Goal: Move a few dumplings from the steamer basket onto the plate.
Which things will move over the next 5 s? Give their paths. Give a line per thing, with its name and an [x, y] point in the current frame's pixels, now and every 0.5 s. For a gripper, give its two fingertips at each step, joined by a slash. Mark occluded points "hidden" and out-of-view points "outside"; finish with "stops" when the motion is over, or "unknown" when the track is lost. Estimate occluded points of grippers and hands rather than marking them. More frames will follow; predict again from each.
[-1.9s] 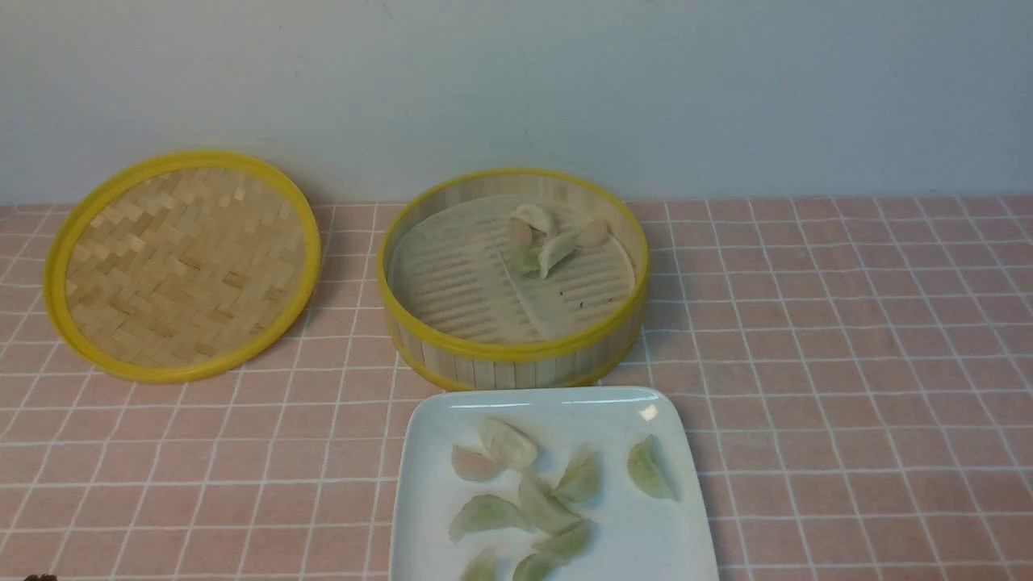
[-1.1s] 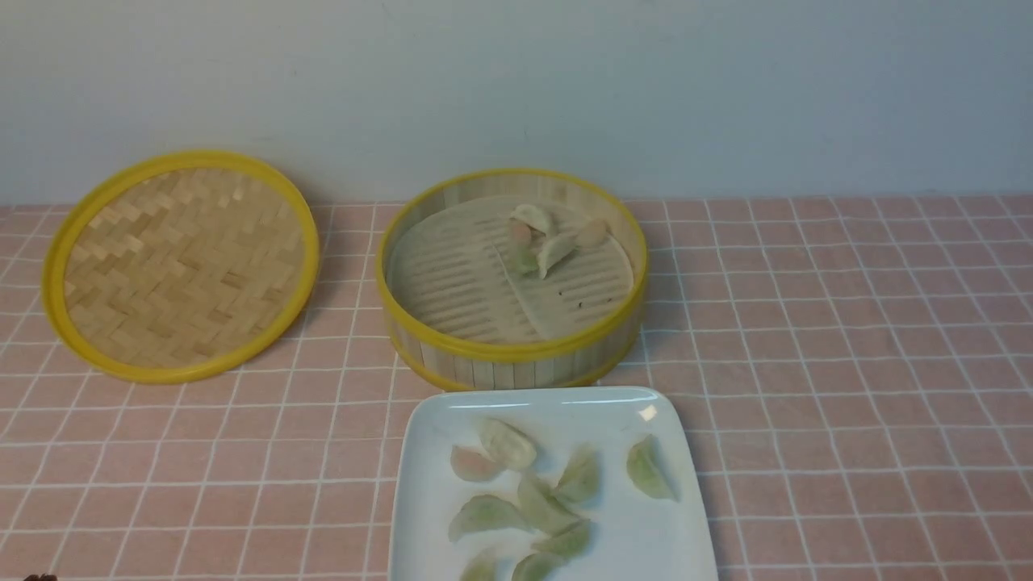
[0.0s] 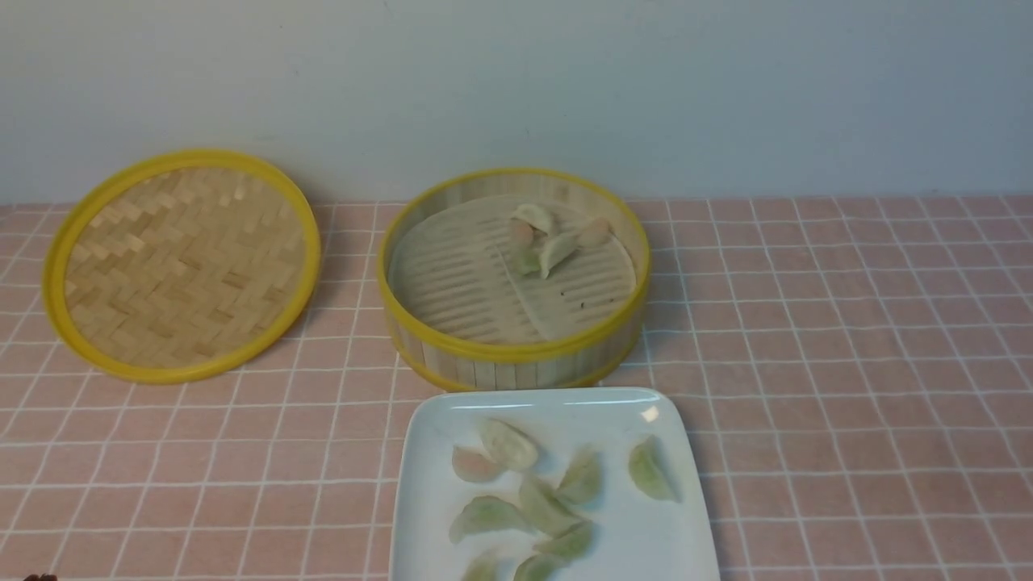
pale green dumpling: [557, 252] [557, 252] [557, 252] [557, 252] [557, 252] [557, 252] hidden hidden hidden [578, 437] [578, 437]
robot's right gripper: outside [977, 246]/[977, 246] [624, 163]/[624, 163] [541, 220]/[547, 217] [548, 237]/[590, 217] [535, 256]/[575, 230] [536, 258]/[568, 240] [566, 212]/[607, 197] [591, 442]/[630, 419] [547, 335]/[600, 308] [529, 241]/[576, 213]

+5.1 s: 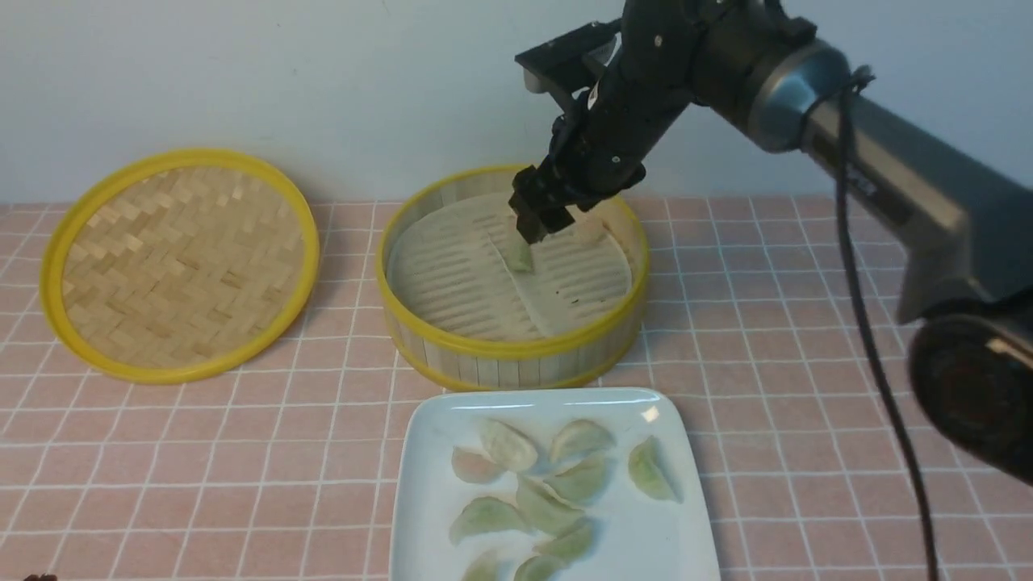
robot's right gripper: [529, 232]/[575, 206] [507, 258]/[547, 235] [505, 284]/[537, 259] [517, 259]/[528, 253] [502, 257]/[531, 249] [564, 187]/[604, 161] [556, 217]/[583, 197] [565, 232]/[593, 210] [569, 240]/[598, 221] [543, 217]/[569, 205] [561, 254]/[601, 222]

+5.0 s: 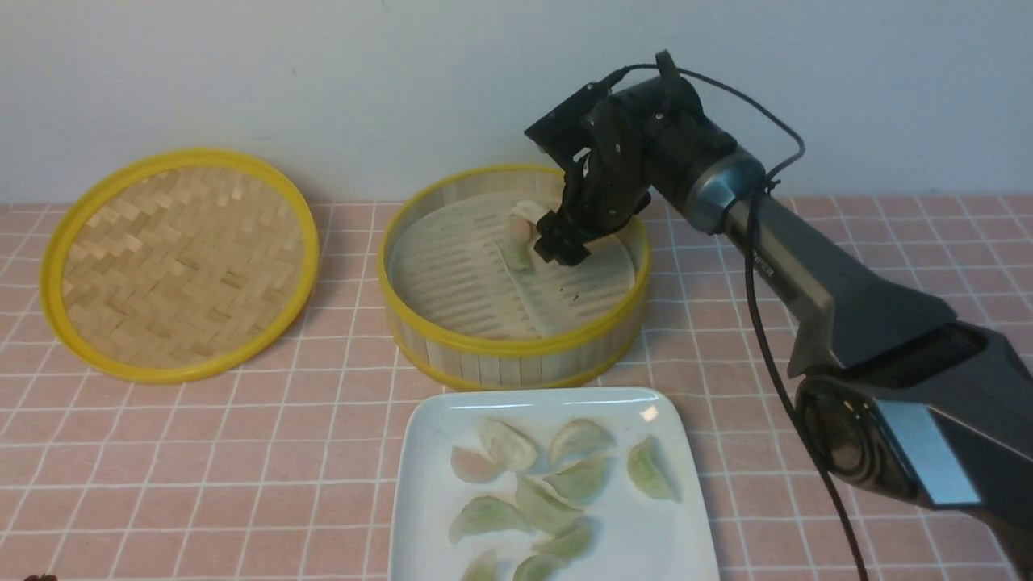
pink dumpling: [599, 237] hidden [581, 224] hidden hidden [579, 197] [604, 187] [621, 449] [604, 515] stops
robot's right gripper: [561, 254]/[601, 222] [574, 241]/[596, 225] [591, 208]/[591, 208] [555, 229]/[578, 203] [567, 231]/[578, 220] [578, 189]/[589, 179] [579, 150]/[594, 143] [587, 470]/[602, 461] [576, 478]/[613, 454] [594, 210]/[615, 202] [566, 198]/[579, 188]

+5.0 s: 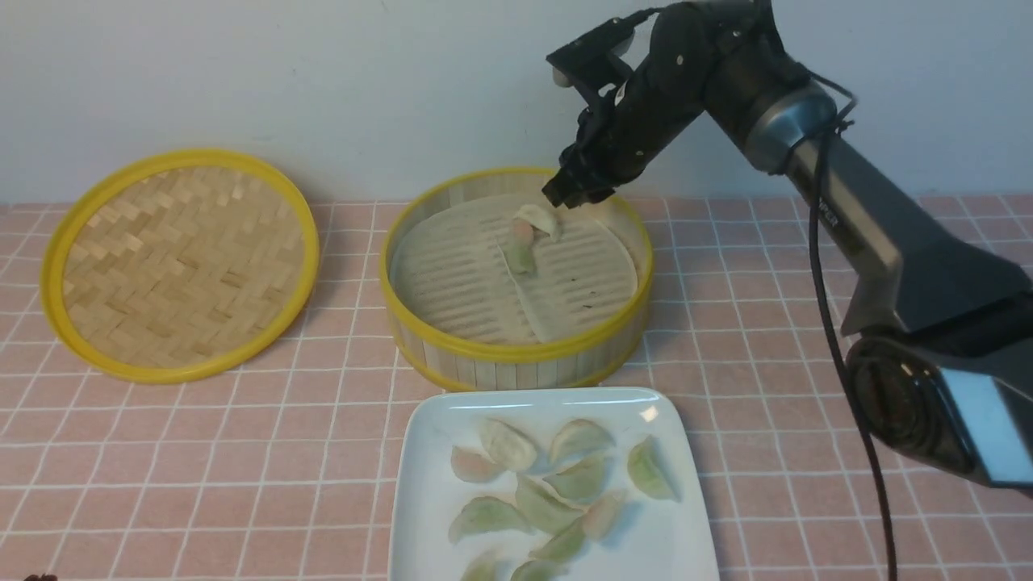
robot's right gripper: [566, 198]/[579, 188] [554, 231]/[571, 211] [542, 250]/[556, 228] [542, 241]/[549, 229] [553, 234]/[553, 233] [554, 210]/[554, 210] [651, 170]/[651, 170] [924, 286]/[924, 286] outside outside outside

